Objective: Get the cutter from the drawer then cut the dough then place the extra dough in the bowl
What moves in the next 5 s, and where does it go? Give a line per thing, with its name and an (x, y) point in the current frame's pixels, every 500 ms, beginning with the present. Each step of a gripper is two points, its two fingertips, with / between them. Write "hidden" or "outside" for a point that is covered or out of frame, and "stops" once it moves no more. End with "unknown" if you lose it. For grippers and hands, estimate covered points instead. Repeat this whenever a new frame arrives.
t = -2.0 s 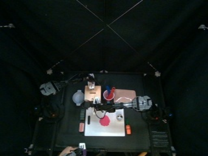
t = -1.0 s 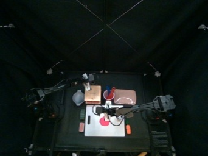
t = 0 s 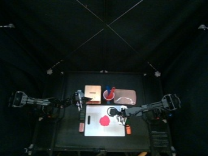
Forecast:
round metal cutter: (120, 117) (120, 117) (116, 118) (110, 119) (105, 120) stops
left gripper: (92, 98)/(92, 99) (91, 99)/(91, 100) (90, 100)/(90, 100) (89, 100)/(89, 101) (88, 100)/(88, 101) (88, 100)/(88, 101) (90, 101)/(89, 102) (95, 105)/(94, 106) (100, 110)/(100, 111) (100, 115)/(100, 116) (102, 117)/(101, 118)
right gripper: (119, 113)/(119, 121) (119, 114)/(119, 120) (116, 116)/(116, 120) (110, 116)/(110, 122) (105, 117)/(105, 123) (105, 118)/(104, 123) (105, 117)/(104, 124) (107, 117)/(107, 124) (111, 115)/(111, 122) (110, 111)/(111, 117) (108, 116)/(109, 121)

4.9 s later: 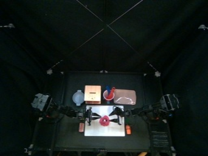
left gripper: (101, 117)/(101, 118) (102, 117)/(101, 120) (102, 118)/(101, 121) (103, 119)/(102, 122) stops
right gripper: (109, 115)/(109, 121) (108, 117)/(109, 122) (108, 118)/(108, 123) (107, 118)/(107, 124) (107, 119)/(107, 124) (107, 119)/(107, 124) (107, 120)/(107, 124) stops

